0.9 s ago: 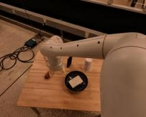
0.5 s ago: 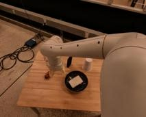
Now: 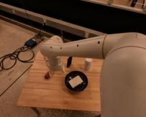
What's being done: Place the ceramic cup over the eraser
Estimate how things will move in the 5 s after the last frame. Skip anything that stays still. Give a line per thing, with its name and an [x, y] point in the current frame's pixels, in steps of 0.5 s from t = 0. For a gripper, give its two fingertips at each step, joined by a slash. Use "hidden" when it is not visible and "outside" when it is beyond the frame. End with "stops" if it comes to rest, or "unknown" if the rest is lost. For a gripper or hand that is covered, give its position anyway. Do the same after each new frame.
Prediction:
robot's right gripper: [51, 77]/[65, 76] [51, 77]/[65, 76] [51, 77]/[65, 76] [51, 77]/[65, 76] [60, 76]/[73, 76] [68, 75]/[81, 75] [75, 70]/[88, 70] [80, 66]/[92, 67] [82, 64]/[94, 65] [83, 63]/[94, 64] [83, 61]/[94, 62]

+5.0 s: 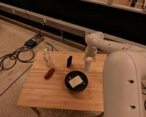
white ceramic cup: [88, 64] [87, 65] [87, 65] [85, 61] [80, 55] [75, 51] [71, 53] [69, 56] [69, 60] [69, 62] [69, 62]
robot's right gripper: [83, 61]/[94, 62] [85, 62]/[90, 62] [87, 63]/[88, 63] [86, 58]/[87, 58] [80, 52]/[81, 52] [75, 48]/[76, 47] [70, 49]/[71, 49] [70, 53]/[70, 53] [69, 57]/[70, 57] [66, 60]/[72, 58] [63, 60]/[74, 57]

